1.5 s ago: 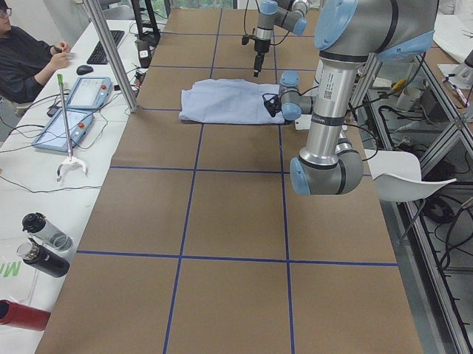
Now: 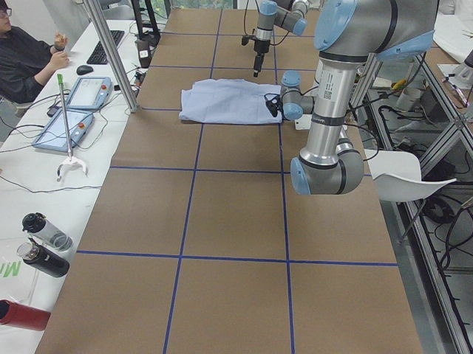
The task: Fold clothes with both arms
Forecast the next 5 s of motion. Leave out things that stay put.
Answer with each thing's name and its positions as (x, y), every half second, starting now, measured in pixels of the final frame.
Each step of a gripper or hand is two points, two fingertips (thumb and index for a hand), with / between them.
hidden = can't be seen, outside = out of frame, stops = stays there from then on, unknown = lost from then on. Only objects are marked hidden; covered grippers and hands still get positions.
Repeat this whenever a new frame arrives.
hand on the right: (57, 35)/(61, 32) (56, 32)/(56, 28) (54, 29)/(51, 24) (53, 26)/(47, 19) (54, 26)/(48, 20) (54, 28)/(49, 21) (54, 30)/(51, 23) (55, 33)/(54, 27) (57, 39)/(61, 38) (60, 45)/(68, 49) (60, 47)/(68, 51)
robot's left gripper: (285, 120)/(284, 118) (282, 116)/(281, 116) (278, 114)/(278, 114) stops
robot's right gripper: (256, 77)/(259, 72) (258, 80)/(261, 74) (272, 89)/(278, 82) (285, 95)/(290, 87) (278, 93)/(285, 85) (277, 93)/(284, 85) (277, 96)/(283, 88) (277, 97)/(283, 89) (278, 97)/(285, 88) (278, 97)/(284, 89) (277, 96)/(281, 91)

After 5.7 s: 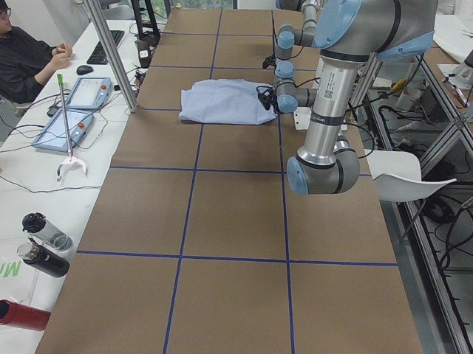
light blue shirt: (230, 102) (232, 101) (235, 101) (239, 101) (245, 103) (251, 105) (250, 106) (246, 108) (242, 109) (237, 109) (232, 108)
hand on the right: (59, 48)/(67, 52) (60, 48)/(68, 52) (61, 47)/(69, 52) (61, 47)/(69, 51) (61, 47)/(69, 51) (61, 47)/(68, 50) (60, 46)/(64, 47) (58, 46)/(60, 43) (57, 45)/(55, 39) (53, 45)/(48, 40) (50, 46)/(44, 43)
robot's left gripper: (276, 113)/(276, 113) (278, 104)/(278, 104) (284, 101)/(284, 100) (295, 96)/(295, 96) (313, 90)/(312, 89) (304, 85)/(304, 84) (285, 86)/(285, 86) (261, 92)/(260, 92) (240, 100)/(240, 100) (228, 101)/(228, 101) (226, 97)/(226, 96)
robot's right gripper: (278, 93)/(278, 93) (279, 90)/(279, 89) (287, 85)/(287, 85) (294, 77)/(294, 77) (305, 69)/(305, 69) (298, 68)/(298, 68) (280, 72)/(280, 71) (257, 74)/(257, 74) (241, 79)/(241, 79) (232, 80)/(232, 80) (227, 74)/(228, 74)

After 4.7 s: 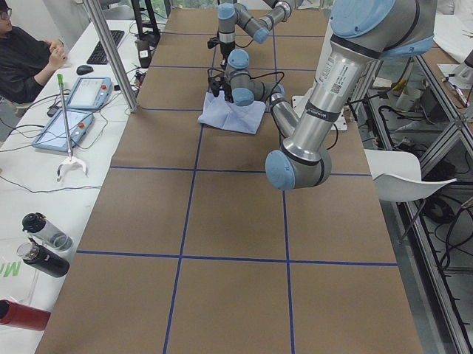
hand on the left: (58, 47)/(64, 50) (56, 48)/(63, 50) (54, 49)/(62, 51) (50, 50)/(58, 52) (47, 52)/(54, 54) stops
hand on the right: (50, 46)/(45, 41) (49, 47)/(42, 44) (47, 48)/(40, 46) (46, 48)/(39, 45) (44, 49)/(38, 45) (43, 49)/(40, 46) stops
robot's left gripper: (227, 99)/(226, 99) (226, 94)/(226, 94) (221, 96)/(221, 96) (215, 103)/(215, 103) (211, 106)/(211, 106) (209, 105)/(209, 104) (200, 108)/(194, 96) (198, 114)/(191, 98) stops
robot's right gripper: (230, 77)/(230, 77) (226, 72)/(226, 72) (222, 75)/(222, 75) (217, 80)/(217, 80) (216, 82)/(216, 82) (215, 83)/(217, 81) (207, 76)/(215, 71) (212, 82)/(215, 76) (219, 87)/(216, 82) (225, 91)/(220, 86) (229, 94)/(225, 91)

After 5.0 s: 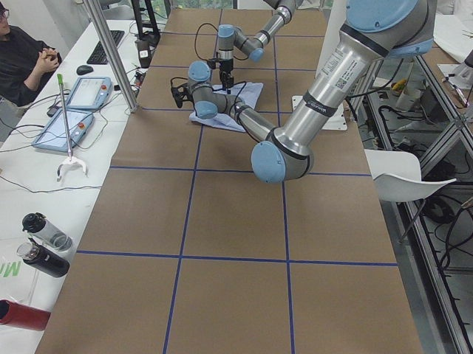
hand on the left: (44, 54)/(52, 57) (45, 54)/(52, 56) (45, 53)/(52, 56) (44, 53)/(51, 56) (42, 53)/(48, 54) (40, 52)/(46, 53) (38, 53)/(45, 53) (37, 54)/(44, 52) (35, 54)/(43, 51) stops
robot's left gripper: (198, 115)/(191, 99) (198, 115)/(191, 99) (198, 114)/(192, 98) (198, 114)/(192, 97) (198, 113)/(192, 97) (196, 114)/(190, 98) (192, 128)/(189, 110) (184, 159)/(187, 140) (176, 193)/(184, 173) (184, 223)/(191, 200) (190, 237)/(195, 214)
robot's right gripper: (229, 94)/(225, 91) (230, 95)/(228, 94) (228, 93)/(228, 93) (219, 85)/(219, 85) (217, 88)/(217, 88) (215, 85)/(212, 80) (210, 62)/(209, 57) (213, 39)/(216, 33) (221, 22)/(223, 15) (233, 10)/(234, 5) (238, 9)/(240, 4)

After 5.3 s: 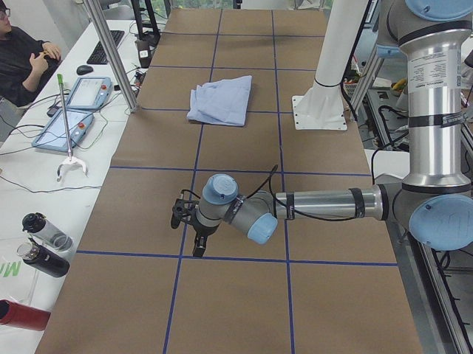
hand on the right: (44, 50)/(54, 56) (44, 49)/(52, 54) (43, 48)/(50, 53) (43, 47)/(47, 49) (42, 46)/(44, 45) (42, 45)/(41, 40) (42, 46)/(42, 41) (43, 46)/(43, 42) (43, 47)/(43, 44) (42, 47)/(42, 47) (42, 47)/(41, 50)
robot's left gripper: (196, 253)/(200, 229) (198, 250)/(199, 226) (199, 256)/(206, 231) (204, 266)/(212, 240) (206, 259)/(213, 233) (204, 258)/(212, 232) (204, 258)/(212, 232) (205, 259)/(213, 233) (205, 259)/(213, 232) (210, 263)/(217, 236) (216, 270)/(222, 243)

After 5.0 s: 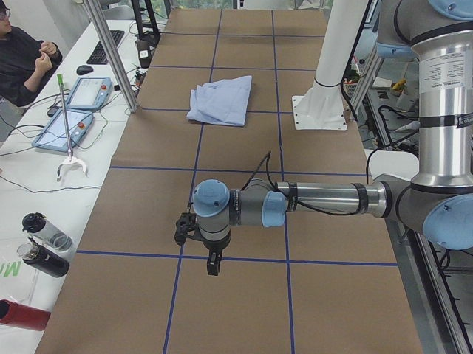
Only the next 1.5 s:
hand on the left: (41, 55)/(47, 53) (36, 56)/(40, 53) (31, 57)/(34, 52) (28, 58)/(30, 52)

